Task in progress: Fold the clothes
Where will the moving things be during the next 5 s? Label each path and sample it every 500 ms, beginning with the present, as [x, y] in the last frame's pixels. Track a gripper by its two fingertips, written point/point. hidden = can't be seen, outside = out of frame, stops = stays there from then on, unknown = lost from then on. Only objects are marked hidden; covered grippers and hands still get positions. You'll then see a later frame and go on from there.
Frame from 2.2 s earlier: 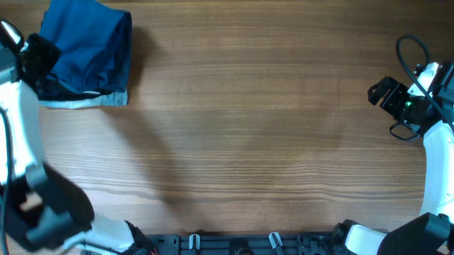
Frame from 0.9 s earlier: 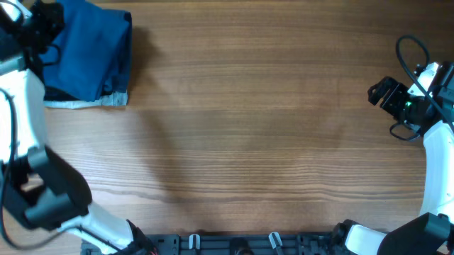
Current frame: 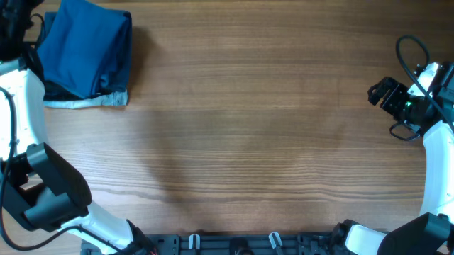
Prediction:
robot's left gripper: outside [53, 11]/outside [68, 35]/[78, 7] [68, 35]/[78, 7] [68, 35]/[78, 7] [68, 35]/[78, 7] [68, 35]/[78, 7] [68, 35]/[78, 7] [76, 47]/[87, 17] [132, 34]/[169, 42] [129, 102]/[162, 103]
robot's right gripper: [371, 91]/[399, 110] [371, 91]/[399, 110] [371, 90]/[400, 110] [340, 117]/[390, 104] [330, 129]/[376, 117] [325, 128]/[363, 126] [324, 130]/[361, 129] stops

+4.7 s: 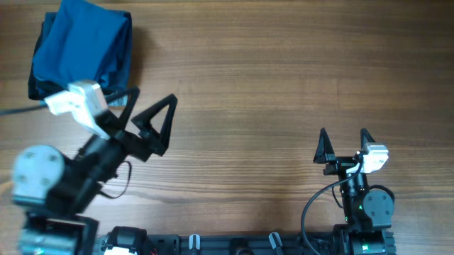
robot's left gripper: [137, 83]/[172, 92] [125, 117]/[156, 115] [128, 130]/[158, 127] [128, 138]/[159, 134] [121, 135]/[160, 136] stops

